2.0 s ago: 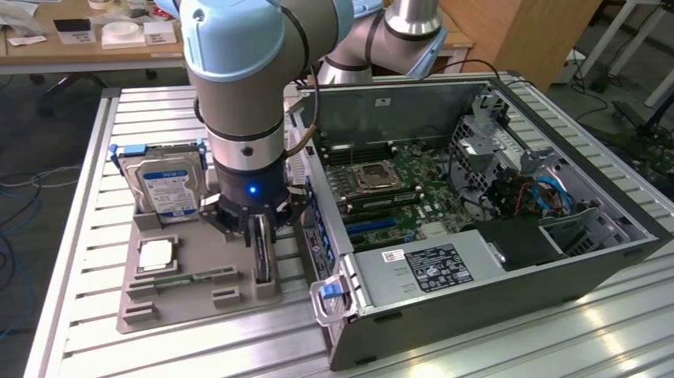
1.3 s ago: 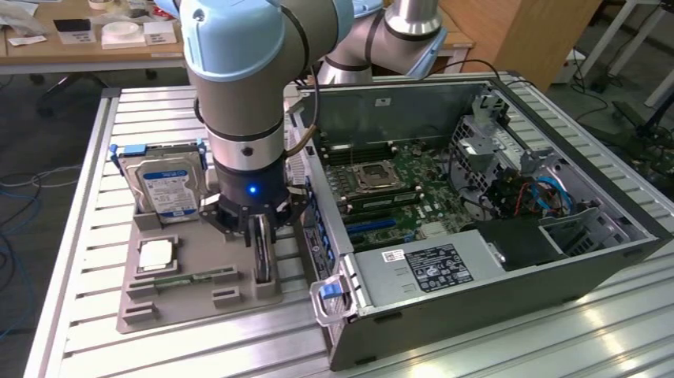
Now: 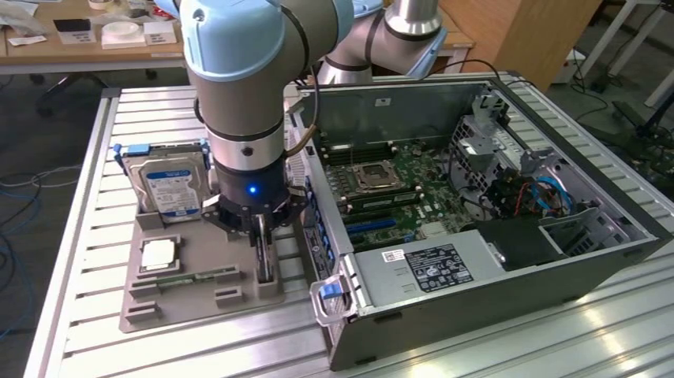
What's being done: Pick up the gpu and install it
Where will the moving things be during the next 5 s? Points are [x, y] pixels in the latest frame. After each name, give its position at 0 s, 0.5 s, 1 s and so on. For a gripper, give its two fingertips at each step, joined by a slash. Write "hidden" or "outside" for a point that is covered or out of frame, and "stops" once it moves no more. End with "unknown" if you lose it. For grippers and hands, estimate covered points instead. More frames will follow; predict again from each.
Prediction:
graphics card: [263, 248] [263, 248] [263, 248] [263, 248] [263, 248] [263, 248] [263, 247] [263, 246] [263, 241] [262, 237] [261, 233]
gripper: [267, 240]/[255, 241] [267, 240]/[255, 241] [267, 240]/[255, 241] [267, 240]/[255, 241] [267, 240]/[255, 241] [267, 240]/[255, 242] [267, 240]/[255, 242] [267, 239]/[255, 240] [266, 234]/[254, 235] [266, 228]/[254, 229] [266, 223]/[253, 224]

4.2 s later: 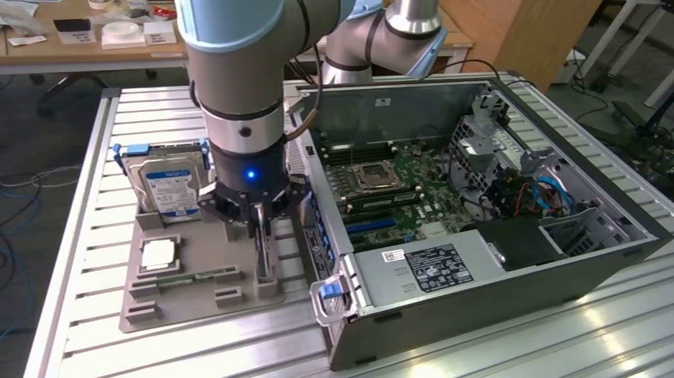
graphics card: [262, 239] [262, 235] [261, 231] [261, 227] [260, 222] [260, 217] [259, 211] [258, 205] [258, 202] stops
gripper: [266, 231]/[254, 233] [266, 226]/[253, 227] [266, 222]/[253, 223] [265, 219]/[252, 220] [265, 214]/[252, 215] [265, 207]/[251, 209] [264, 200]/[251, 202] [264, 195]/[250, 197] [264, 192]/[250, 194] stops

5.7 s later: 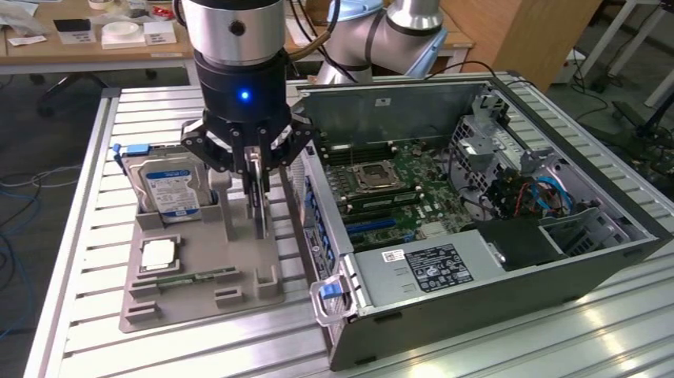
graphics card: [258, 196] [258, 195] [257, 191] [256, 184] [256, 177] [255, 169] [255, 162] [254, 156] [254, 149] stops
gripper: [264, 187]/[250, 189] [264, 187]/[250, 188] [264, 183]/[249, 184] [263, 178]/[249, 180] [263, 171]/[248, 172] [262, 162]/[247, 163] [261, 151]/[246, 152] [261, 142]/[245, 143] [261, 136]/[244, 137] stops

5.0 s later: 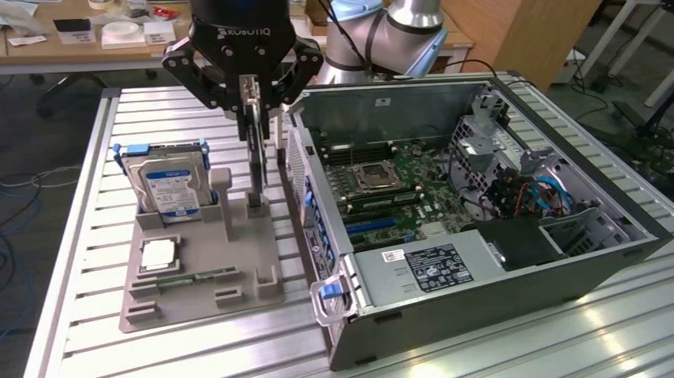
graphics card: [254, 144] [255, 144] [256, 143] [257, 143] [257, 142] [258, 142] [259, 142] [261, 141] [263, 141] stops

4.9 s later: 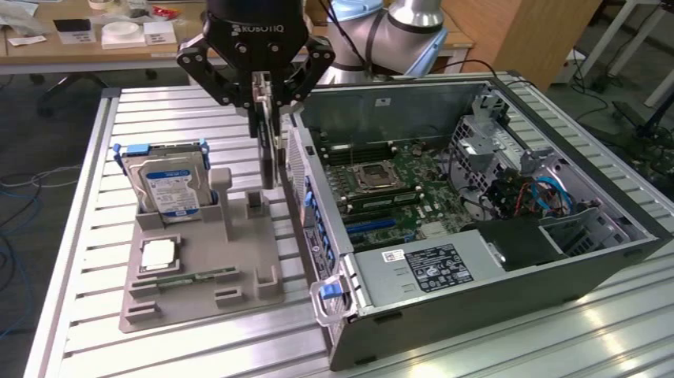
graphics card: [266, 141] [272, 140] [277, 139] [280, 138] [284, 137] [294, 137] [302, 136] [309, 135] [318, 134] [331, 133] [346, 131]
gripper: [273, 132]/[256, 133] [281, 131]/[265, 132] [284, 131]/[268, 132] [286, 130]/[270, 131] [289, 130]/[273, 131] [297, 129]/[281, 130] [306, 128]/[291, 129] [312, 127]/[297, 128] [320, 127]/[304, 128] [332, 125]/[317, 126] [346, 124]/[331, 125]

